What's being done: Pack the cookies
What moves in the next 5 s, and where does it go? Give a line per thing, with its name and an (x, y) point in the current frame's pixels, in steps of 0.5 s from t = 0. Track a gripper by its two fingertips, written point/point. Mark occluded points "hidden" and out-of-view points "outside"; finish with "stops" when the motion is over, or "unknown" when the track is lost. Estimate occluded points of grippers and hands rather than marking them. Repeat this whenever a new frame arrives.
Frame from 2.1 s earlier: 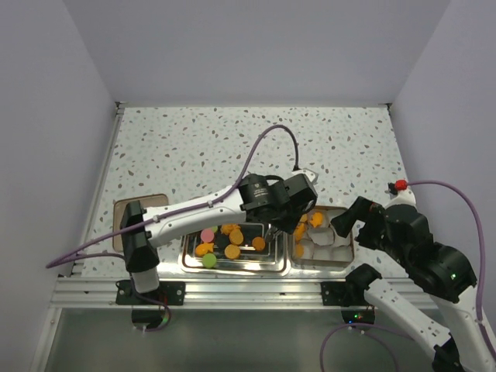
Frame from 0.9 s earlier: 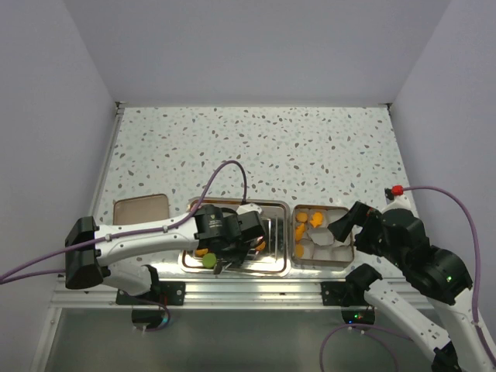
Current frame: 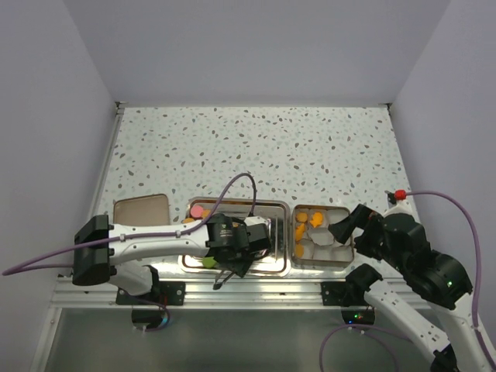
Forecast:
metal tongs: (239, 266) (234, 274) (236, 270) (272, 252) (307, 235) (314, 232) (313, 229) (314, 226) (300, 220) (241, 228) (221, 242)
robot's left gripper: (229, 264)/(241, 272) (225, 272)/(236, 282) (228, 269)/(236, 276) (264, 249)/(273, 256) (296, 236)/(304, 243) (305, 235)/(313, 242) (304, 232)/(312, 239) (303, 229)/(313, 238) (291, 216)/(302, 225) (224, 233)/(236, 240) (204, 244)/(216, 250)
robot's right gripper: (331, 227)/(355, 237) (331, 227)/(355, 239) (332, 231)/(356, 243) (339, 229)/(363, 242) (342, 221)/(366, 234) (341, 218)/(367, 229) (337, 213)/(364, 223) (334, 212)/(361, 223) (332, 213)/(359, 223) (324, 214)/(349, 224) (315, 214)/(338, 225)

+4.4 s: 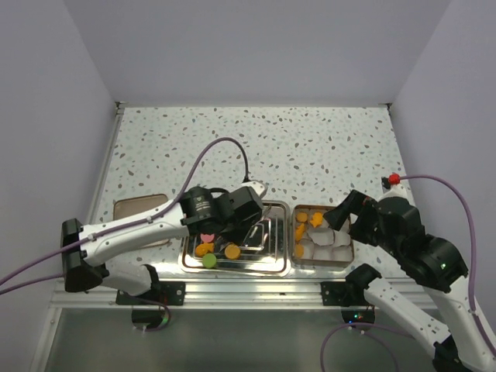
metal tongs: (243, 226) (223, 240) (210, 251) (210, 253) (216, 252) (231, 236) (272, 233) (292, 242) (295, 242) (288, 237) (245, 231)
round orange cookie: hidden hidden (236, 237) (236, 237) (239, 233) (256, 212) (300, 214) (320, 228) (320, 230) (317, 235) (316, 236)
robot's left gripper: (231, 229)/(243, 237) (205, 242)/(217, 249) (198, 255)/(209, 261) (202, 258)/(213, 264) (208, 260)/(214, 263) (225, 243)/(230, 246) (264, 237)/(269, 241) (284, 249)/(289, 253) (287, 249)/(294, 256) (281, 241)/(290, 249) (228, 231)/(242, 240)
robot's right gripper: (325, 214)/(351, 224) (316, 214)/(339, 225) (313, 215)/(336, 226) (315, 216)/(338, 227) (315, 216)/(338, 227) (317, 214)/(339, 225) (338, 196)/(361, 208) (339, 206)/(361, 218) (334, 203)/(357, 216) (321, 205)/(343, 217) (313, 198)/(334, 211)

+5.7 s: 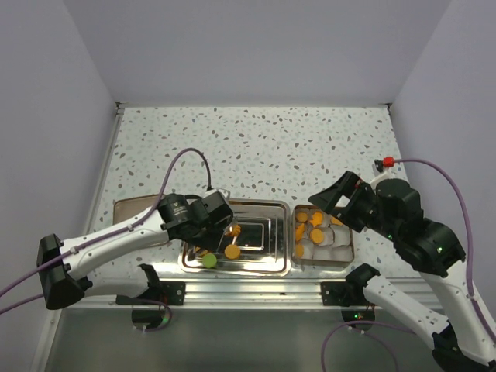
metal tongs: (217, 239) (212, 244) (215, 244) (224, 235) (232, 227) (264, 230) (297, 232) (318, 233) (317, 230) (317, 227) (259, 213)
ridged orange cookie: (227, 229) (227, 229) (230, 227) (241, 219) (251, 213) (285, 221) (320, 229) (342, 236) (342, 240) (341, 244) (341, 244)
robot's left gripper: (196, 240)/(214, 247) (198, 248)/(214, 254) (206, 251)/(216, 255) (214, 241)/(222, 244) (227, 230)/(233, 232) (249, 226)/(255, 229) (300, 238)/(306, 242) (310, 241)/(315, 245) (310, 240)/(319, 246) (305, 228)/(314, 235) (242, 221)/(252, 227)
robot's right gripper: (311, 198)/(332, 211) (311, 198)/(332, 211) (313, 200)/(333, 213) (316, 201)/(335, 214) (323, 200)/(342, 213) (329, 197)/(349, 210) (337, 197)/(358, 209) (341, 196)/(363, 208) (341, 195)/(362, 208) (338, 191)/(359, 205) (321, 196)/(342, 209)

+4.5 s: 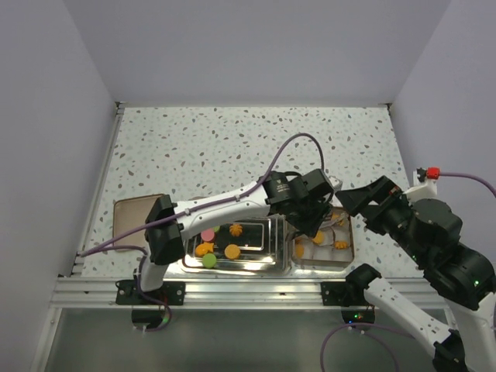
metal tongs: (317, 227) (257, 215) (230, 234) (223, 239) (221, 243) (219, 247) (228, 242) (249, 240) (269, 255) (286, 259) (296, 259)
flower-shaped orange cookie: (236, 230) (236, 230) (236, 230) (236, 230) (236, 230) (236, 230) (246, 224) (273, 226) (298, 247) (315, 252) (323, 251)
robot's left gripper: (305, 228)/(314, 235) (241, 221)/(252, 227) (220, 235)/(232, 241) (212, 238)/(224, 244) (207, 246)/(220, 252) (208, 251)/(221, 257) (213, 248)/(222, 253) (242, 241)/(250, 248) (260, 256)/(267, 264) (276, 262)/(283, 270) (289, 259)/(296, 267)
robot's right gripper: (338, 191)/(359, 205) (321, 196)/(342, 209) (316, 198)/(336, 211) (318, 201)/(338, 213) (317, 201)/(336, 214) (316, 202)/(336, 216) (317, 203)/(337, 216) (320, 202)/(339, 216) (320, 203)/(339, 217) (323, 206)/(342, 220) (323, 208)/(343, 222)

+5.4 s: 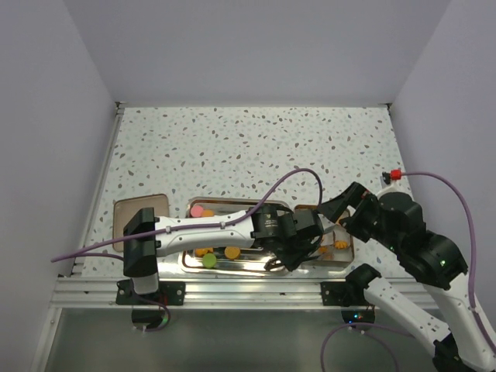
metal tongs: (298, 259) (292, 248) (250, 227) (223, 233) (206, 254) (199, 266) (199, 269) (201, 272) (207, 270) (243, 247) (283, 247)
round orange cookie: (232, 251) (232, 251) (232, 251) (232, 251) (232, 251) (232, 251) (232, 250) (233, 249) (237, 245) (266, 229) (306, 236)
robot's left gripper: (288, 257)/(296, 267) (285, 247)/(294, 258) (236, 214)/(248, 222) (211, 235)/(222, 243) (196, 258)/(205, 265) (186, 267)/(197, 276) (192, 266)/(203, 275) (195, 273)/(204, 283) (190, 274)/(199, 281) (228, 247)/(237, 254) (281, 237)/(290, 244)
robot's right gripper: (319, 206)/(340, 219) (314, 196)/(335, 209) (322, 181)/(343, 194) (341, 173)/(366, 190) (331, 176)/(356, 193) (337, 181)/(359, 198) (357, 194)/(376, 213) (367, 204)/(384, 224) (372, 212)/(386, 233) (375, 209)/(388, 230) (382, 199)/(394, 219)

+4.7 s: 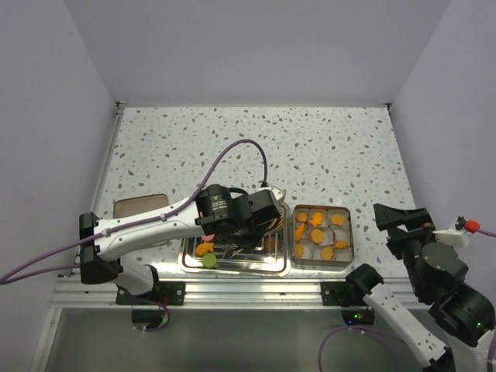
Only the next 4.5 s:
metal tongs: (255, 239) (297, 252) (316, 260) (319, 261) (318, 256) (317, 250) (280, 198) (240, 152) (232, 153) (230, 158)
round orange cookie: (277, 224) (322, 242) (342, 252) stops
robot's left gripper: (244, 239)/(254, 246) (296, 244)/(305, 253) (309, 262)/(317, 271) (310, 261)/(318, 270) (306, 261)/(315, 272) (306, 257)/(317, 270) (264, 186)/(277, 193) (231, 149)/(244, 151) (218, 155)/(234, 156) (214, 161)/(235, 163)
robot's right gripper: (377, 204)/(390, 224) (387, 198)/(399, 218) (389, 199)/(401, 220) (385, 200)/(397, 220) (375, 201)/(387, 221) (371, 200)/(383, 220) (364, 196)/(378, 216) (364, 194)/(378, 215) (359, 197)/(374, 217) (356, 198)/(372, 218)

